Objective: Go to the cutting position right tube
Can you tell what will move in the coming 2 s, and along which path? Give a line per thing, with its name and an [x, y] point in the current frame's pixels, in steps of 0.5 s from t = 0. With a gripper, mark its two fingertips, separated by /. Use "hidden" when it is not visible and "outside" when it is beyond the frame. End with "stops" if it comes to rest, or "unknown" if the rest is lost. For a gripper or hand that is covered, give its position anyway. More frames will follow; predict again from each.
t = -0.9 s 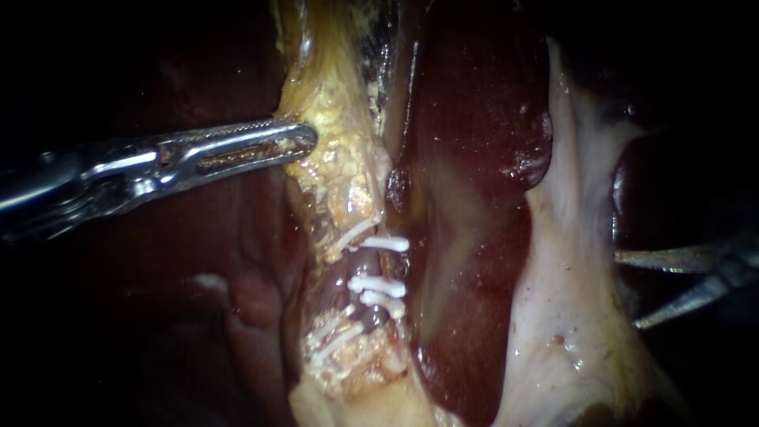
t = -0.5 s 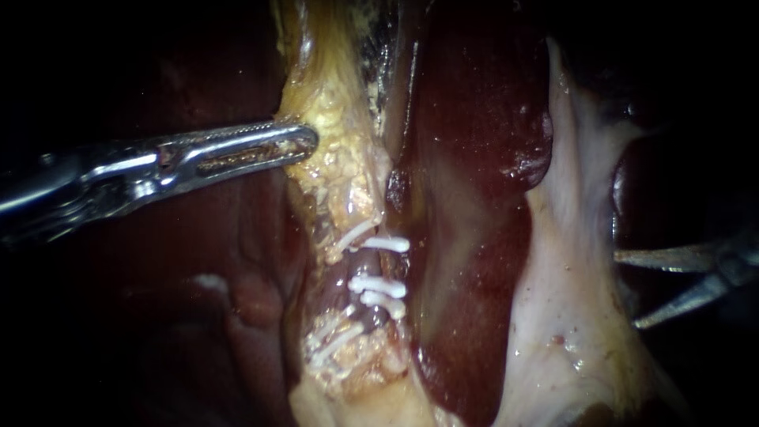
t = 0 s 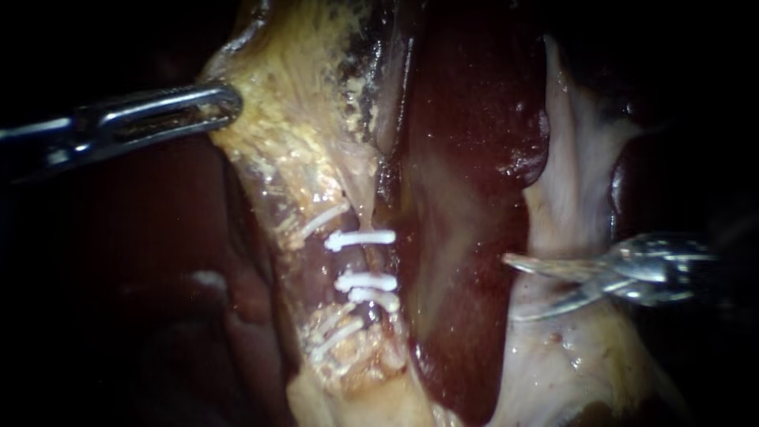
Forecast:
left gripper: [241, 104]/[232, 91] [226, 97]/[218, 85] stops
right gripper: [504, 257]/[511, 318] [383, 255]/[389, 301] [378, 254]/[382, 297] [365, 255]/[352, 297] [338, 272]/[359, 320]

